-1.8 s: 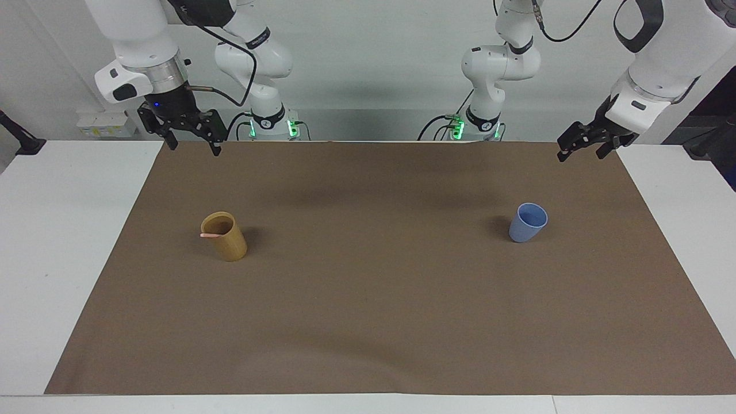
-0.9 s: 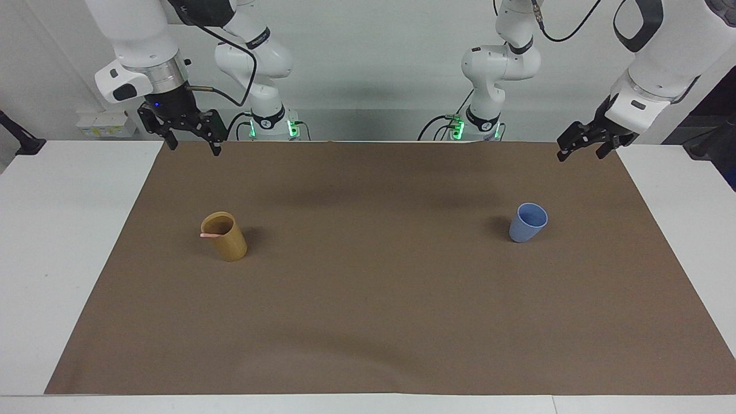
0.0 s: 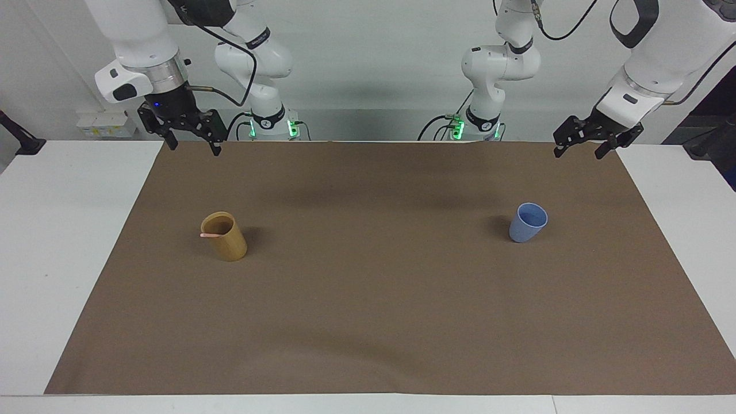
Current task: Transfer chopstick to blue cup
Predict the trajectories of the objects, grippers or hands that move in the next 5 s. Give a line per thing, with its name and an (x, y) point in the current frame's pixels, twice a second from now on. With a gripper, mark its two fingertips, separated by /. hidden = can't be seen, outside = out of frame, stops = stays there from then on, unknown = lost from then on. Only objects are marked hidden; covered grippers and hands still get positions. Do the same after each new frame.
robot's left gripper: (559, 154)/(598, 155) (562, 155)/(601, 156) (560, 158)/(600, 159) (556, 157)/(595, 158) (556, 158)/(595, 158) (553, 170)/(591, 170) (550, 205)/(585, 205) (539, 214)/(572, 215) (540, 218)/(562, 219) (545, 219)/(553, 220) (547, 219)/(549, 219)

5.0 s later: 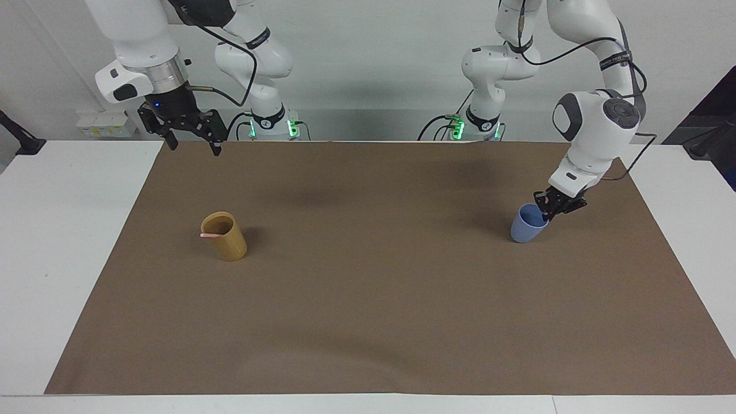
blue cup: (529, 223) (523, 222) (477, 219) (429, 219) (416, 221) stops
robot's left gripper: (547, 219)/(549, 219) (547, 219)/(548, 219) (496, 217)/(498, 217) (435, 210)/(436, 210) (430, 217)/(432, 217) (429, 222)/(431, 222) (419, 222)/(440, 221) (460, 196)/(494, 195) (522, 176)/(559, 177) (539, 163)/(577, 166) (535, 156)/(574, 161)
robot's right gripper: (176, 147)/(217, 153) (177, 147)/(217, 153) (177, 147)/(217, 153) (177, 147)/(217, 153) (177, 147)/(217, 153) (177, 147)/(217, 153) (180, 151)/(220, 155) (179, 158)/(219, 162) (181, 198)/(220, 202) (182, 227)/(216, 231) (188, 240)/(212, 243)

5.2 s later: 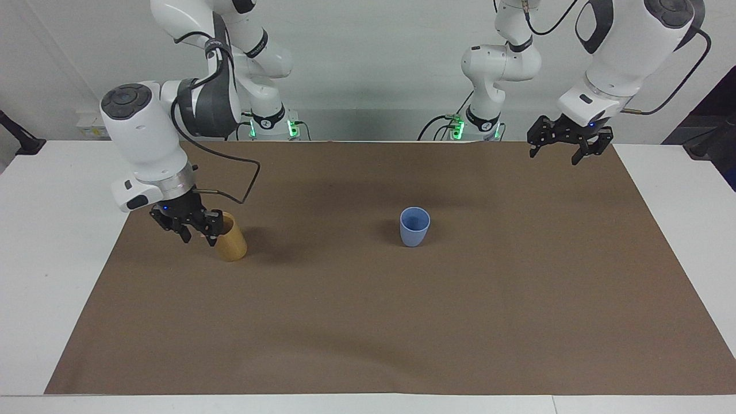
pink chopstick: hidden hidden hidden (221, 237) (220, 236) (219, 225) (232, 197) (295, 170) (362, 163) (411, 186) (420, 199)
robot's left gripper: (534, 155)/(573, 161) (537, 155)/(576, 161) (541, 156)/(580, 161) (541, 156)/(580, 161) (542, 156)/(581, 161) (550, 157)/(589, 161) (555, 154)/(594, 158) (554, 155)/(593, 159) (557, 153)/(597, 157) stops
robot's right gripper: (189, 240)/(213, 243) (191, 242)/(214, 245) (195, 243)/(212, 244) (200, 241)/(210, 241) (203, 241)/(206, 241) (193, 225)/(196, 225) (202, 183)/(206, 183) (275, 145)/(280, 144) (352, 135)/(356, 134) (410, 163)/(413, 162) (418, 179)/(422, 177)

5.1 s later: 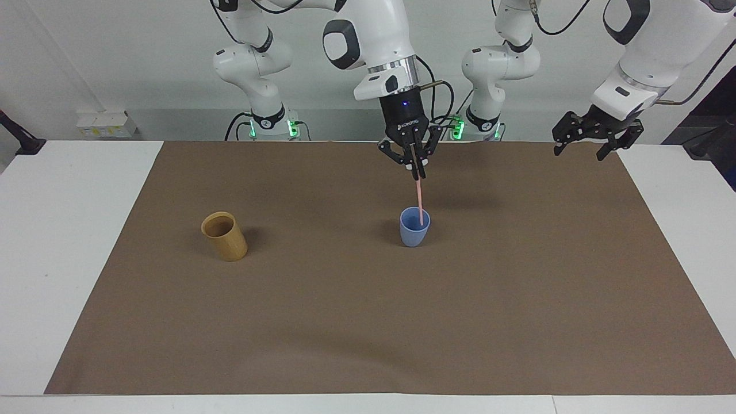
pink chopstick: (420, 201) (414, 208) (408, 210) (408, 212) (408, 213) (401, 214) stops
robot's right gripper: (418, 179)/(421, 178) (414, 186)/(418, 185) (408, 190)/(411, 189) (410, 190)/(413, 189) (408, 192)/(417, 190) (394, 190)/(431, 180) (347, 182)/(388, 178) (248, 167)/(290, 170) (209, 157)/(250, 162) (208, 150)/(248, 154) (209, 152)/(250, 155)

